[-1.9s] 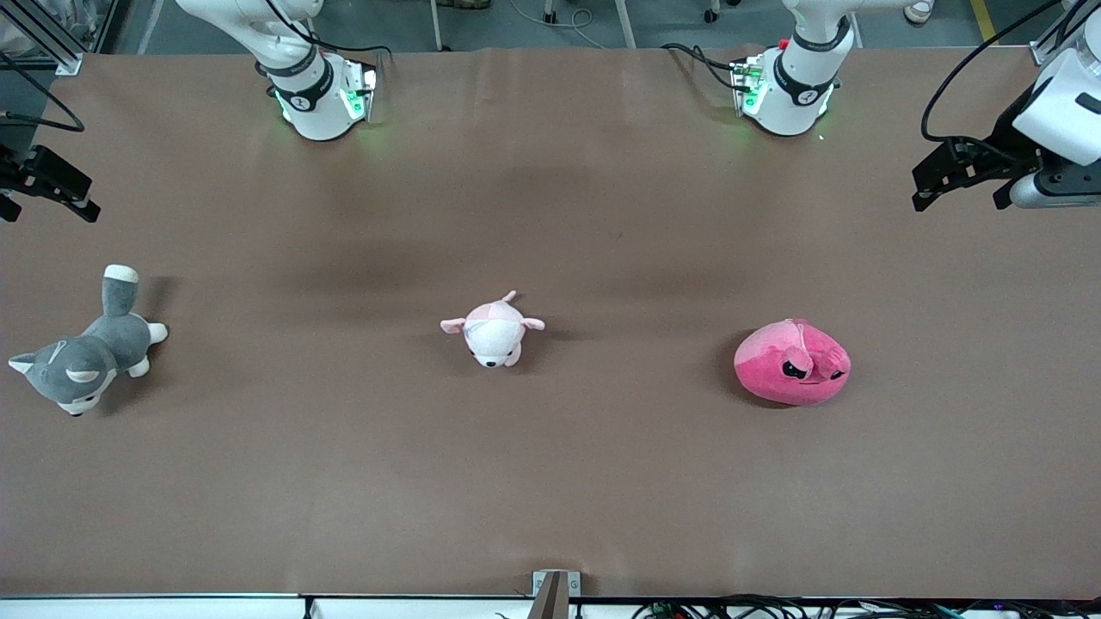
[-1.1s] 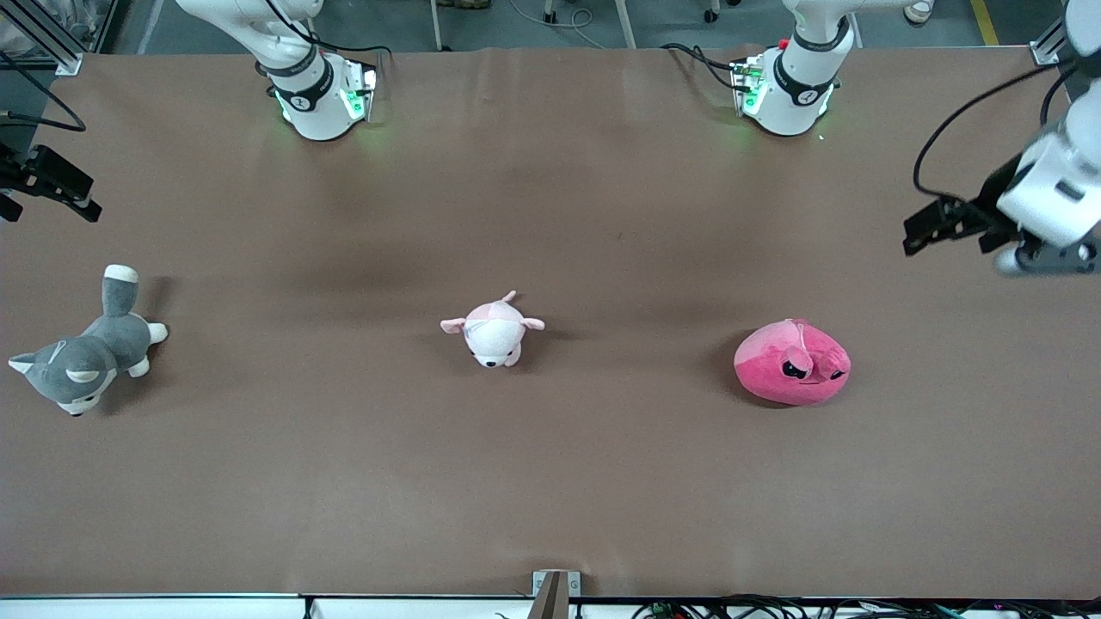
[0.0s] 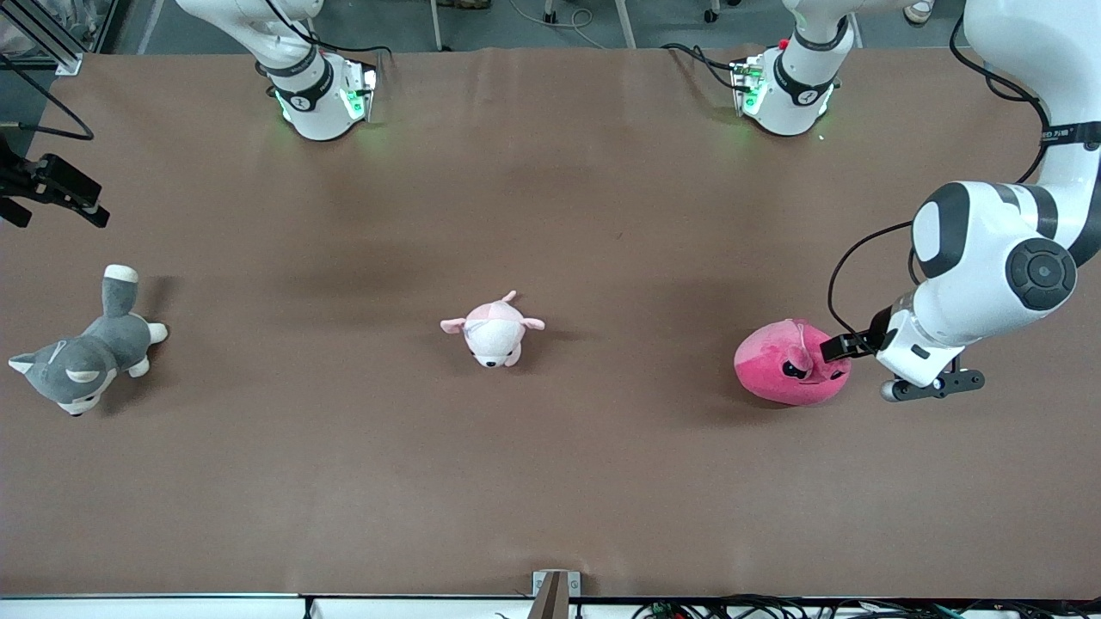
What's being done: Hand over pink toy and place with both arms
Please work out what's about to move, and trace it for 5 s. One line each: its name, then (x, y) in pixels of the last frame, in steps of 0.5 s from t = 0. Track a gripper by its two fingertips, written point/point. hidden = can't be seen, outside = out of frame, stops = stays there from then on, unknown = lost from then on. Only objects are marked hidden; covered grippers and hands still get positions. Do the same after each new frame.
bright pink round plush toy: (791, 363) (791, 363) (788, 375) (750, 368) (673, 332) (602, 292) (533, 253) (475, 234) stops
robot's left gripper: (828, 357)/(877, 349) (825, 365)/(863, 357) (827, 364)/(833, 363) (784, 356)/(789, 355) (700, 314)/(706, 313) (603, 250)/(609, 249) (526, 208)/(532, 206) (488, 196)/(493, 194) (473, 195)/(478, 193) stops
robot's right gripper: (30, 221)/(102, 221) (36, 226)/(108, 227) (40, 229)/(112, 230) (49, 226)/(119, 225) (124, 201)/(179, 186) (244, 220)/(284, 199) (326, 224)/(357, 203) (375, 216)/(404, 195) (398, 204)/(428, 182) (402, 207)/(431, 187) (416, 208)/(438, 194)

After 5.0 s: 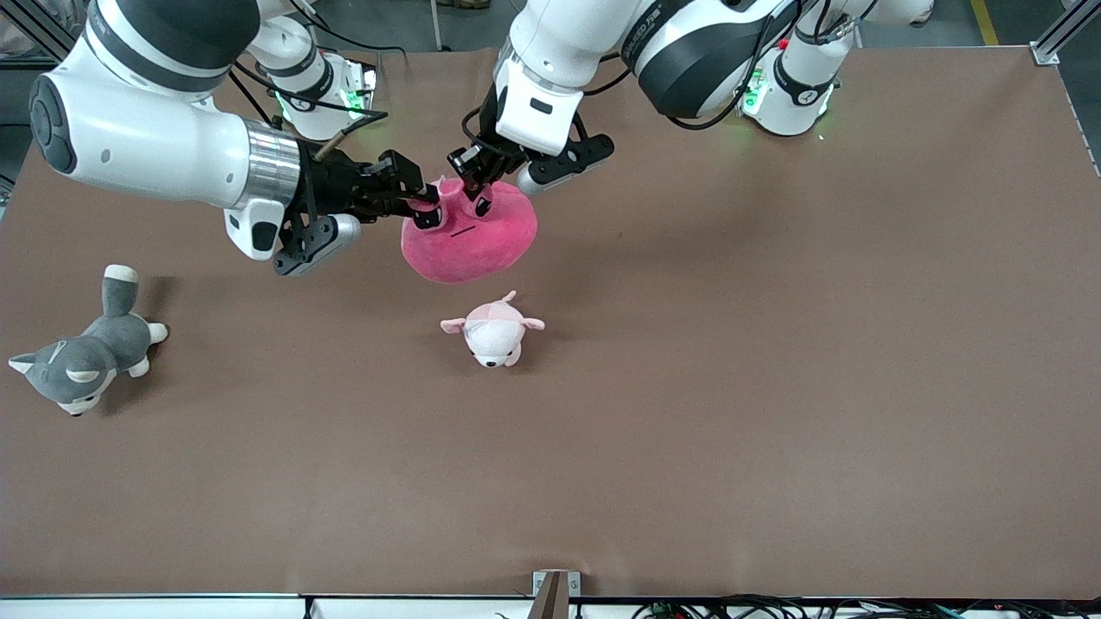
bright pink round plush toy: (468, 232) (464, 234) (420, 252) (341, 285) (277, 323) (252, 339) (263, 334) (267, 334) (271, 335) (277, 335) (285, 333)
robot's left gripper: (469, 195)/(475, 193) (469, 194)/(474, 192) (454, 200)/(493, 184) (524, 250)/(576, 226) (679, 308)/(737, 284) (767, 332)/(832, 316) (859, 325)/(930, 315) (878, 291)/(954, 283) (895, 254)/(970, 248) (890, 233)/(964, 227) (903, 224)/(976, 220)
robot's right gripper: (416, 209)/(438, 194) (419, 208)/(424, 205) (419, 206)/(423, 203) (326, 240)/(330, 238) (224, 300)/(227, 299) (209, 317)/(210, 316) (213, 316)/(214, 314) (220, 318)/(222, 316) (229, 320)/(230, 318) (232, 317)/(233, 315) (242, 316)/(243, 314)

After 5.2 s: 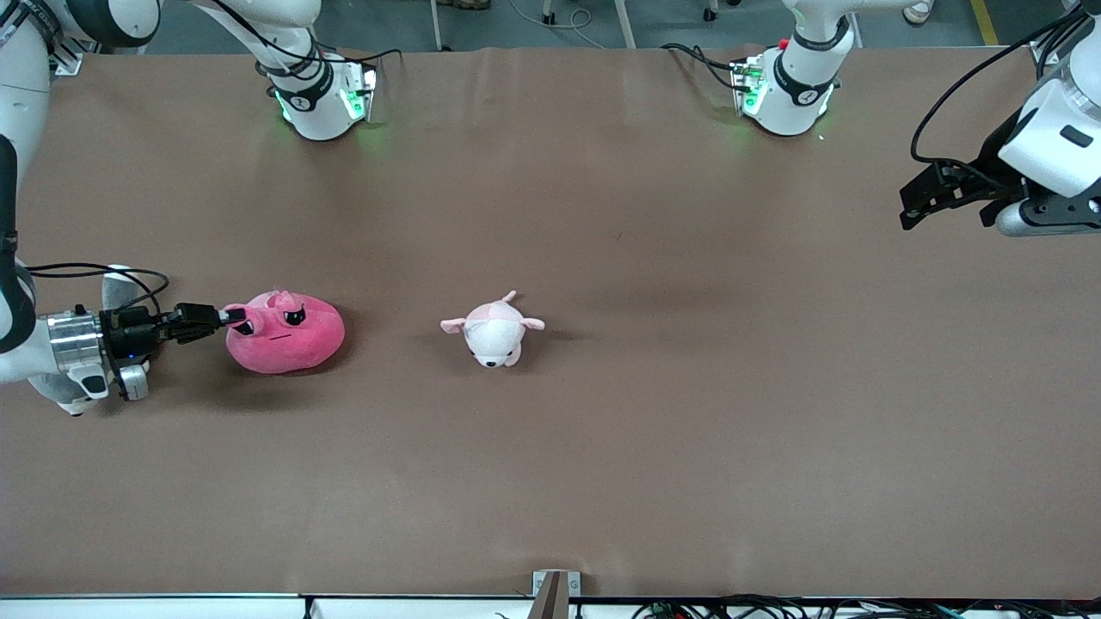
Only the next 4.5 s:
robot's right gripper: (243, 316)/(244, 314) (247, 319)/(249, 313) (190, 335)/(205, 322) (110, 318)/(141, 305) (48, 287)/(105, 279) (1, 278)/(76, 275) outside/(55, 258) outside/(58, 254) outside/(56, 256) outside/(64, 256)

